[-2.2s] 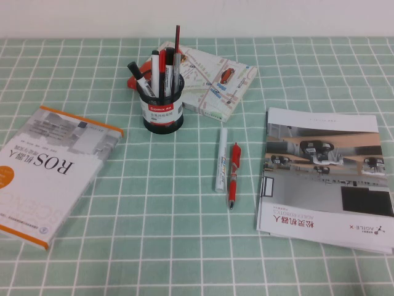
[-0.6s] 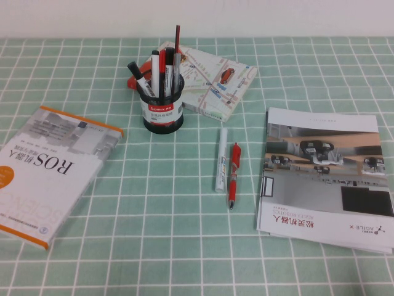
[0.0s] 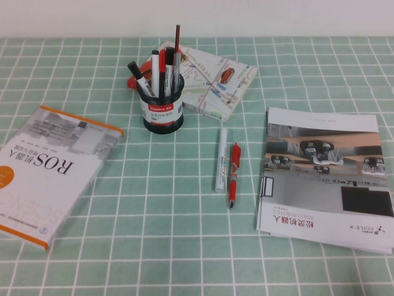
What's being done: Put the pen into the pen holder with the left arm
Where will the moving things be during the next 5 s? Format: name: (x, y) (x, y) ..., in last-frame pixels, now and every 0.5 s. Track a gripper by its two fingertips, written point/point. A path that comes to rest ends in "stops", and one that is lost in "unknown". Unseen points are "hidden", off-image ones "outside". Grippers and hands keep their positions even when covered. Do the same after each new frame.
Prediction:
white marker pen: (222, 160) (222, 160) (222, 160) (222, 160) (224, 160) (227, 160) (227, 160) (223, 162) (210, 152) (194, 102) (182, 46)
robot's left gripper: outside (1, 227)/(1, 227) (89, 187)/(90, 187) (206, 172)/(206, 172) (222, 156)/(222, 156) (216, 155)/(227, 158) (218, 153)/(228, 157) (220, 164)/(230, 168) (210, 171)/(215, 173) (191, 121)/(197, 124) (161, 50)/(168, 52)

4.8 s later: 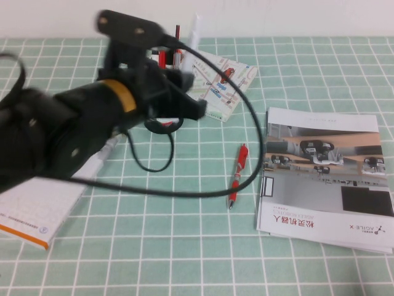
white marker pen: (190, 52) (171, 38) (167, 47) (163, 54) (163, 66) (164, 73) stops
robot's left gripper: (180, 77)/(187, 79) (151, 40)/(157, 41) (166, 62)/(172, 63) (159, 66)/(165, 67) (152, 67)/(170, 70) (130, 48)/(133, 49) (82, 112)/(82, 112) (65, 153)/(65, 153) outside outside outside

